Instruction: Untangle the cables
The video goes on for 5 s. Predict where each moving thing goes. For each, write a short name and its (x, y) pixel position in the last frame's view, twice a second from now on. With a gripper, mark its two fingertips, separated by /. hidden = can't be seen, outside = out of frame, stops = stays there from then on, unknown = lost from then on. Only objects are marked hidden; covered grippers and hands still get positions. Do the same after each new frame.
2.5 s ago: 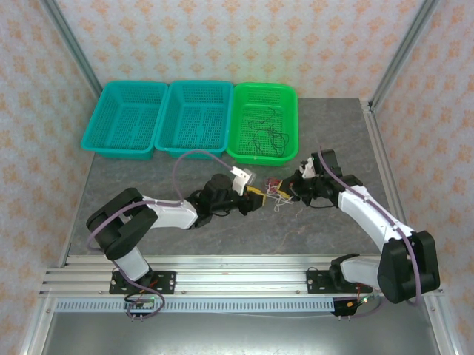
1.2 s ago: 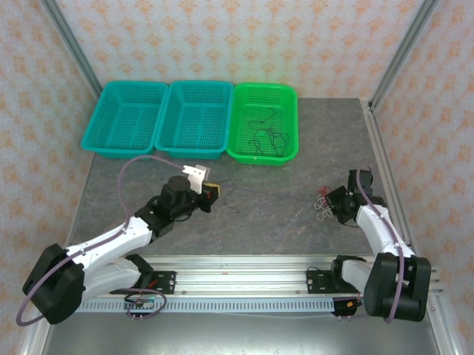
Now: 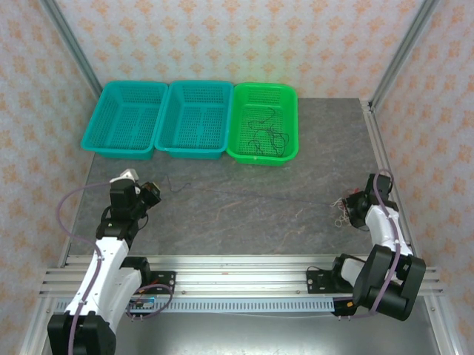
black cable: (244, 192) (239, 198) (241, 200) (246, 200) (248, 202) (250, 203) (230, 205) (211, 201) (214, 166) (248, 97) (267, 69)
long white cable: (341, 214) (327, 218) (321, 221) (321, 222) (321, 222) (321, 222) (328, 224) stops
white cable: (341, 212) (331, 217) (325, 220) (324, 221) (324, 221) (324, 221) (330, 223) stops
short white cable: (345, 213) (351, 220) (341, 219) (333, 217) (333, 217) (333, 217) (335, 221) stops
red cable: (351, 199) (340, 206) (331, 209) (328, 209) (328, 209) (329, 209) (331, 211) stops
robot's left gripper: (154, 187)/(154, 187) (137, 195)/(137, 195) (154, 186)/(154, 186) (180, 178)/(199, 180) (237, 175)/(251, 189) (251, 187)/(251, 187) (243, 175)/(243, 175) (208, 157)/(208, 157) (214, 133)/(214, 133) (228, 43)/(228, 43) outside
robot's right gripper: (348, 205)/(352, 214) (362, 205)/(364, 219) (321, 173)/(335, 183) (301, 182)/(317, 189) (294, 185)/(310, 191) (298, 183)/(314, 191) (314, 202)/(326, 214) (335, 208)/(342, 219) (310, 170)/(321, 185) (289, 167)/(300, 179) (289, 168)/(300, 178)

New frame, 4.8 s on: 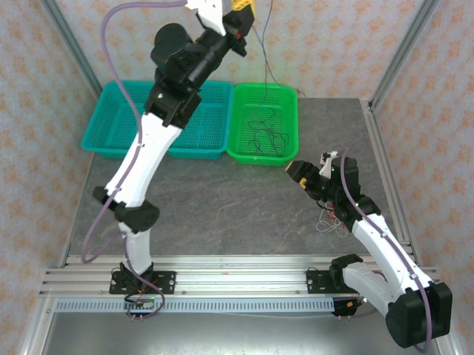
black cable: (269, 55) (263, 92) (258, 127) stops
long white cable: (330, 222) (330, 222) (330, 222) (329, 222) (321, 222) (278, 211) (269, 213) (269, 213) (269, 210) (265, 191) (221, 163)
white cable: (333, 223) (333, 223) (333, 223) (332, 223) (325, 223) (284, 210) (274, 209) (274, 209) (278, 208) (291, 200) (273, 186)
short white cable: (335, 223) (335, 223) (335, 223) (335, 222) (328, 221) (290, 209) (281, 208) (281, 208) (286, 208) (310, 206) (332, 198)
red cable: (333, 212) (333, 212) (333, 212) (332, 212) (325, 209) (285, 197) (272, 199) (272, 199) (276, 200) (289, 198) (263, 195)
robot's left gripper: outside (262, 43)/(262, 43) (243, 95)/(255, 97) (218, 85)/(240, 88) (212, 145)/(232, 152) (215, 167)/(233, 173) (233, 202)/(248, 209) (252, 204)/(260, 209) (257, 203)/(257, 203) (222, 181)/(222, 181) (162, 147)/(162, 147)
robot's right gripper: (288, 168)/(299, 178) (289, 169)/(301, 179) (295, 172)/(307, 183) (340, 179)/(354, 202) (324, 198)/(333, 208) (286, 197)/(286, 198) (271, 199)/(271, 199) (271, 199)/(271, 199) (277, 200)/(278, 201) (325, 204)/(326, 205) (339, 210)/(339, 210)

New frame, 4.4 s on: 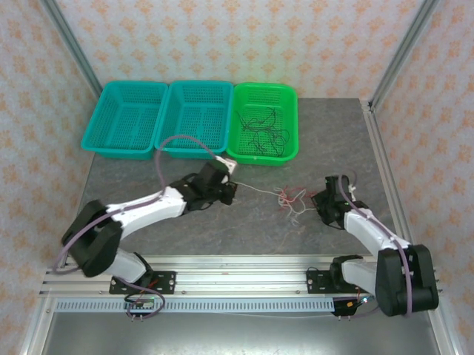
long white cable: (274, 196) (230, 169) (206, 187) (208, 188) (209, 184) (209, 181) (210, 177) (235, 174) (251, 182) (251, 185) (248, 186)
white cable: (295, 203) (276, 189) (259, 198) (232, 195) (235, 191) (247, 188) (259, 184) (299, 179) (304, 182) (295, 182) (289, 183)
short white cable: (305, 208) (327, 200) (327, 197) (278, 196) (277, 195) (291, 193) (304, 191) (306, 192) (311, 197) stops
red cable: (294, 199) (268, 195) (248, 202) (227, 200) (232, 197) (245, 193) (258, 189) (301, 186) (309, 189) (300, 188) (294, 188)
robot's left gripper: (234, 187)/(234, 187) (173, 152)/(173, 152) (175, 154)/(175, 154) (192, 162)/(192, 162) (188, 164)/(188, 164) (185, 164)/(185, 164) (159, 166)/(159, 166) (151, 180)/(151, 180) (166, 188)/(170, 187) (207, 184)/(222, 190) (256, 170)/(266, 183)
robot's right gripper: (319, 203)/(319, 203) (338, 211)/(338, 211) (325, 191)/(333, 201) (252, 181)/(267, 178) (211, 198)/(222, 192) (207, 186)/(207, 186) (250, 182)/(250, 182) (342, 176)/(342, 176) (326, 172)/(326, 172) (306, 165)/(306, 165) (298, 162)/(298, 162)

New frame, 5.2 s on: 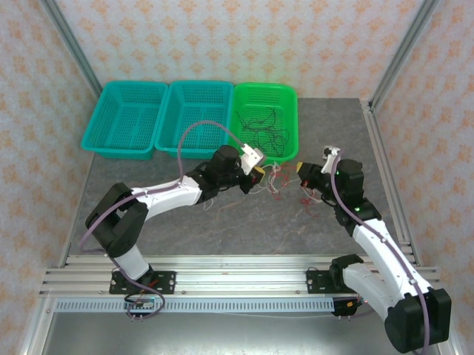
long white cable: (248, 185) (247, 169) (195, 169) (201, 144) (202, 67) (201, 88) (200, 110) (199, 123) stops
white cable: (287, 182) (299, 179) (302, 187) (297, 183) (296, 183) (295, 182) (294, 182) (290, 180) (281, 179) (273, 177) (260, 166)
red cable: (293, 187) (314, 189) (330, 198) (324, 186) (321, 185) (318, 184) (316, 183) (314, 181) (311, 180) (308, 178) (307, 179)
robot's left gripper: (264, 173)/(264, 173) (236, 161)/(236, 161) (185, 163)/(185, 163) (182, 113)/(182, 113) (181, 18)/(182, 18) (192, 66)/(192, 66) (178, 98)/(198, 95) (243, 136)/(256, 153) (273, 158)/(283, 177) (288, 159)/(288, 160) (271, 135)/(271, 135)
robot's right gripper: (300, 164)/(300, 164) (340, 174)/(340, 174) (385, 188)/(385, 188) (357, 173)/(357, 173) (355, 170)/(355, 170) (355, 172)/(355, 172) (352, 170)/(352, 170) (329, 153)/(329, 153) (306, 150)/(306, 150) (305, 150)/(305, 150) (328, 154)/(328, 154)

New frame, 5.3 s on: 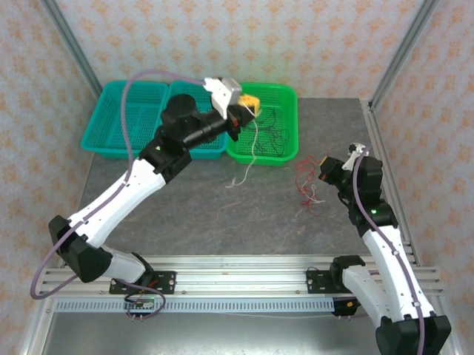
white cable: (248, 151) (208, 81) (201, 94) (207, 118) stops
short white cable: (310, 197) (310, 197) (310, 197) (310, 197) (310, 197) (311, 197) (310, 197) (310, 194) (308, 183) (295, 170) (287, 159)
red cable: (308, 182) (309, 181) (309, 182) (307, 182) (299, 185) (288, 202) (288, 204) (288, 204) (286, 203) (278, 202) (273, 202)
robot's left gripper: (257, 101)/(257, 101) (201, 17)/(202, 17) (198, 55)/(199, 55) (190, 80)/(203, 80) (235, 125)/(246, 133) (264, 158)/(273, 169) (264, 157)/(273, 169) (260, 157)/(269, 168) (256, 159)/(266, 169) (266, 160)/(277, 173) (291, 162)/(291, 162)
robot's right gripper: (326, 159)/(326, 159) (327, 158)/(327, 158) (328, 161)/(328, 161) (326, 161)/(326, 161) (313, 159)/(313, 159) (290, 186)/(293, 188) (318, 179)/(328, 186) (315, 186)/(317, 187) (320, 159)/(320, 159) (297, 140)/(297, 140) (287, 139)/(287, 139)

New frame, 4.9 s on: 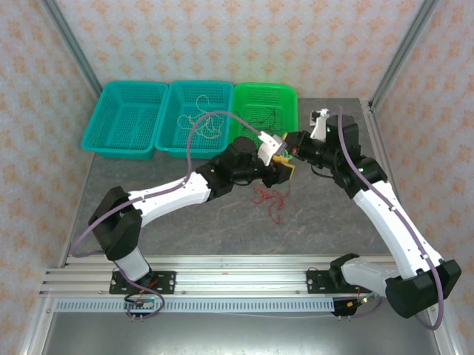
short white cable: (284, 159) (295, 158) (271, 124) (249, 126) (227, 129) (209, 131) (209, 129) stops
robot's left gripper: (287, 161)/(294, 168) (282, 160)/(282, 161) (267, 122)/(267, 122) (211, 72)/(211, 72) (203, 94)/(212, 93) (228, 124)/(237, 125) (261, 183)/(270, 188) (265, 193)/(271, 196) (266, 196)/(266, 197) (269, 192)/(269, 192) (272, 192)/(273, 192)
robot's right gripper: (283, 139)/(283, 139) (325, 147)/(326, 148) (304, 152)/(317, 163) (303, 150)/(315, 162) (302, 152)/(315, 164) (295, 167)/(311, 180) (292, 176)/(309, 188) (292, 182)/(308, 194) (292, 183)/(308, 195) (276, 190)/(292, 202) (281, 190)/(281, 190)

